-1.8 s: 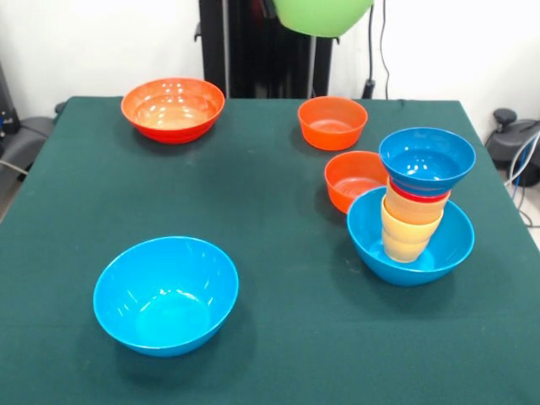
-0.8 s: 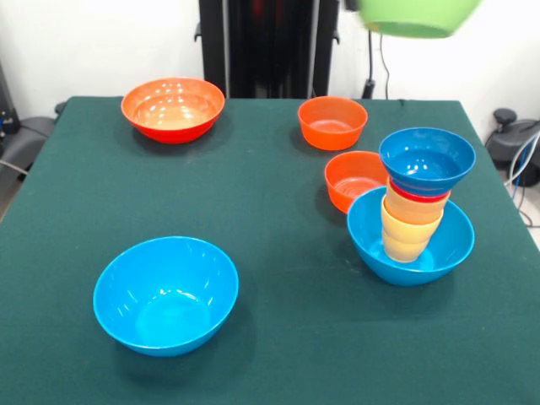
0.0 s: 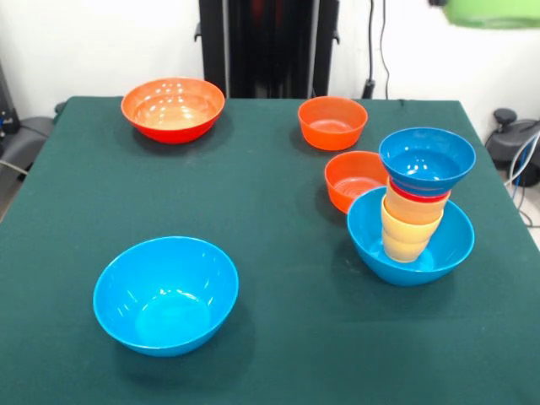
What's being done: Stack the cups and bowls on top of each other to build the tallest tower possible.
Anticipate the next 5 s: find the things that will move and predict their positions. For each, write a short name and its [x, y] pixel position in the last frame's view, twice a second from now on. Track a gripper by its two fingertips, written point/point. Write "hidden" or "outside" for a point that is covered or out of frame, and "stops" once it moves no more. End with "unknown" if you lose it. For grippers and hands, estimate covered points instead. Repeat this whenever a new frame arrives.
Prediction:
green bowl: [499, 2] [448, 49] [411, 81] [402, 88] [405, 92] [408, 97] [405, 96] [403, 95] [405, 94] [412, 91] [429, 90]
gripper: [451, 4]/[451, 4] [382, 77]/[382, 77] [349, 97]/[349, 97] [343, 102]/[343, 102] [351, 110]/[351, 110] [354, 116]/[354, 116] [354, 116]/[354, 116] [352, 117]/[352, 117] [354, 116]/[354, 116] [360, 113]/[360, 113] [377, 111]/[377, 111]

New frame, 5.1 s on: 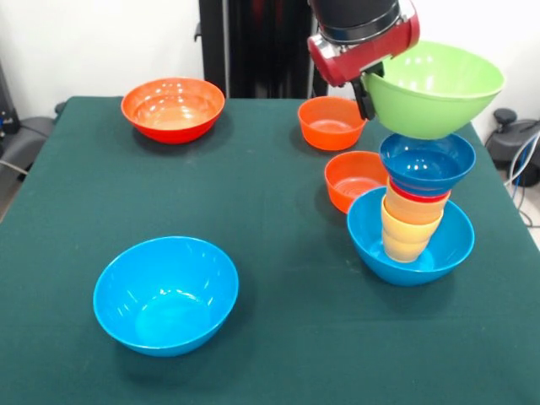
green bowl: [432, 89] [444, 103] [439, 112] [435, 116] [432, 118] stops
gripper: [380, 112]/[380, 112] [393, 127]/[393, 127] [393, 137]/[393, 137] [386, 141]/[386, 141] [384, 142]/[384, 142] [396, 140]/[364, 156] [396, 143]/[363, 159] [398, 126]/[364, 142] [394, 52]/[356, 70] [363, 12]/[323, 30] [238, 43]/[196, 51]

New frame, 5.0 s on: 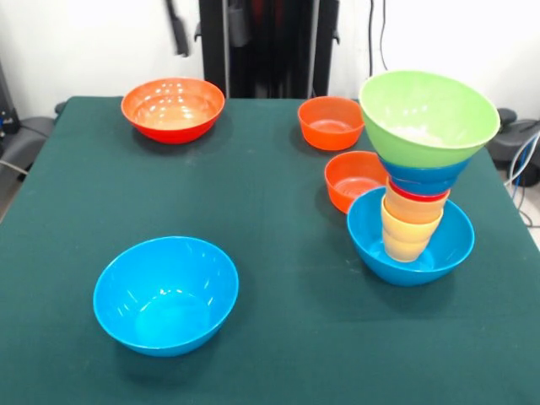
gripper: [238, 43]/[196, 51] [183, 74]/[142, 79] [229, 106]/[189, 115] [262, 101]/[226, 112] [226, 97]/[193, 104] [216, 109]/[186, 115] [237, 141]/[209, 147] [238, 123]/[210, 129] [212, 76]/[182, 79] [224, 63]/[195, 65] [270, 66]/[244, 70]

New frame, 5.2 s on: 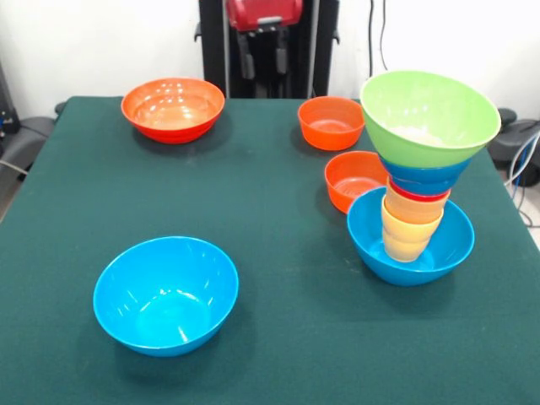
wide orange bowl: [173, 111] [173, 111] [173, 111] [173, 111] [173, 111] [173, 111] [173, 111] [173, 111] [173, 111] [168, 112] [156, 117]
gripper: [276, 67]/[250, 71] [297, 91]/[275, 95] [275, 94]/[253, 96] [244, 74]/[220, 75] [246, 74]/[221, 76] [258, 86]/[235, 90] [260, 92]/[238, 96] [245, 96]/[222, 98] [232, 97]/[209, 99] [232, 112]/[210, 115] [219, 115]/[217, 115]

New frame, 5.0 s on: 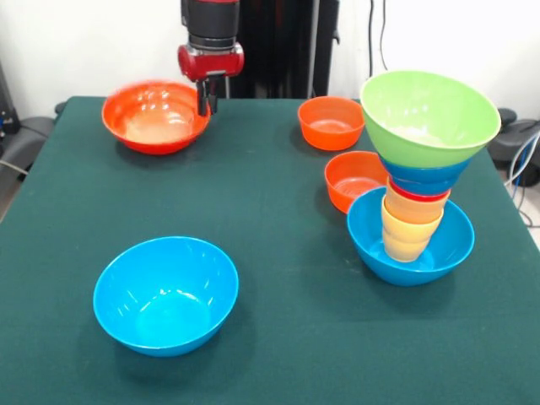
wide orange bowl: [156, 117] [151, 115] [158, 102] [139, 69] [152, 38] [200, 11] [265, 3] [325, 2] [379, 11] [426, 27] [430, 45]
gripper: [213, 112]/[212, 112] [204, 101]/[204, 101] [215, 79]/[215, 79] [206, 46]/[206, 46] [227, 17]/[227, 17] outside outside outside outside outside [503, 21]/[503, 21]

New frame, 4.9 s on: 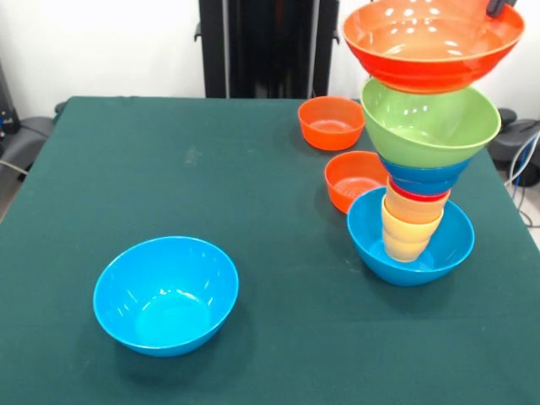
wide orange bowl: [434, 43] [415, 51] [407, 56] [419, 57] [433, 55] [433, 53] [432, 52] [429, 57] [425, 62] [439, 65] [455, 68]
gripper: [505, 18]/[505, 18] [487, 30]/[487, 30] [476, 37]/[476, 37] [491, 39]/[491, 39] [507, 36]/[507, 36] [507, 35]/[507, 35] [504, 33]/[504, 33] [501, 39]/[501, 39] [496, 46]/[496, 46] [508, 49]/[508, 49] [526, 49]/[526, 49]

